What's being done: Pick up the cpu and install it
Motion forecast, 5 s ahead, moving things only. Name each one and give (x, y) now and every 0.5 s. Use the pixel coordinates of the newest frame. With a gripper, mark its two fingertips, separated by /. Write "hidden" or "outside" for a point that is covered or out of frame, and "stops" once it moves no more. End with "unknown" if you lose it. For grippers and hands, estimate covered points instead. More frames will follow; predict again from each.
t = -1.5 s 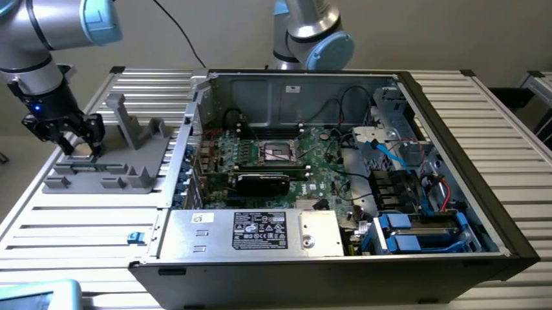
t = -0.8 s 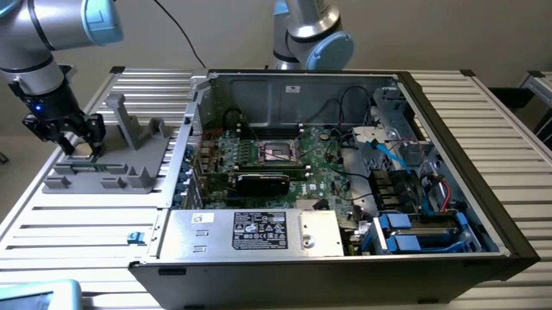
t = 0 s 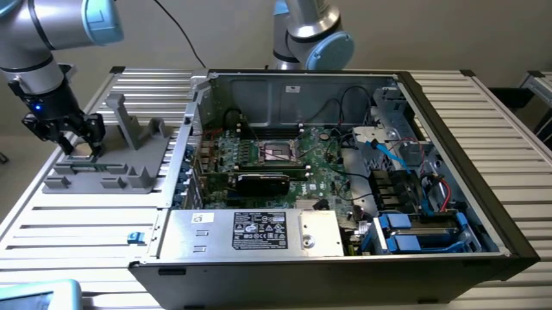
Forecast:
silver square CPU: (82, 151) (82, 151) (82, 151) (82, 151) (82, 151) (81, 149) (77, 143) (72, 136) (68, 127) (64, 119) (62, 110)
gripper: (97, 152)/(71, 152) (96, 152)/(70, 152) (97, 152)/(71, 152) (97, 152)/(71, 152) (95, 153)/(73, 152) (94, 152)/(73, 152) (90, 145)/(68, 145) (86, 138)/(63, 137) (82, 130)/(58, 129) (79, 121)/(54, 121) (77, 112)/(52, 112)

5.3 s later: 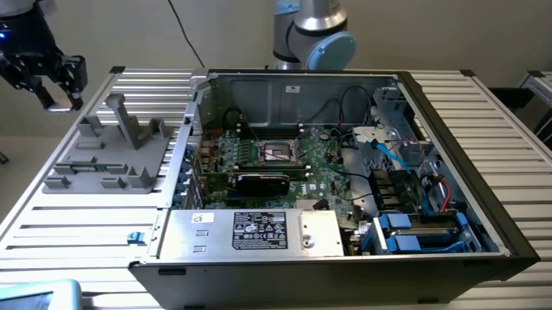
silver square CPU: (61, 104) (66, 95) (71, 85) (75, 75) (80, 66) (91, 62) (102, 61) (115, 60) (127, 60) (140, 60) (153, 60)
gripper: (78, 107)/(52, 106) (80, 97)/(53, 96) (82, 86)/(55, 85) (88, 75)/(59, 74) (97, 68)/(68, 67) (109, 66)/(80, 65) (122, 65)/(93, 63) (133, 64)/(104, 62) (145, 64)/(116, 62) (159, 64)/(130, 62) (172, 64)/(144, 62)

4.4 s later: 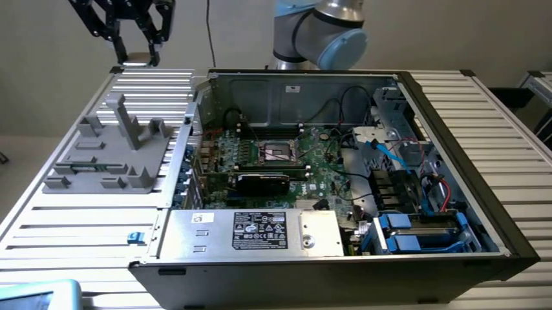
silver square CPU: (137, 59) (150, 60) (163, 60) (176, 61) (189, 61) (198, 62) (206, 62) (215, 63) (223, 63) (234, 65) (244, 68)
gripper: (156, 64)/(127, 62) (169, 64)/(141, 62) (182, 65)/(154, 63) (192, 65)/(164, 63) (203, 66)/(175, 64) (215, 67)/(187, 65) (224, 67)/(196, 65) (231, 67)/(203, 66) (238, 68)/(211, 67) (247, 69)/(219, 69) (257, 71)/(230, 70)

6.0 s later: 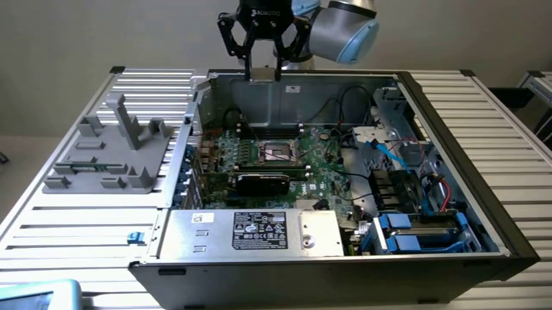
silver square CPU: (262, 75) (268, 77) (273, 80) (276, 84) stops
gripper: (275, 78)/(249, 78) (282, 82)/(256, 81) (286, 85)/(260, 84) (288, 88)/(263, 87) stops

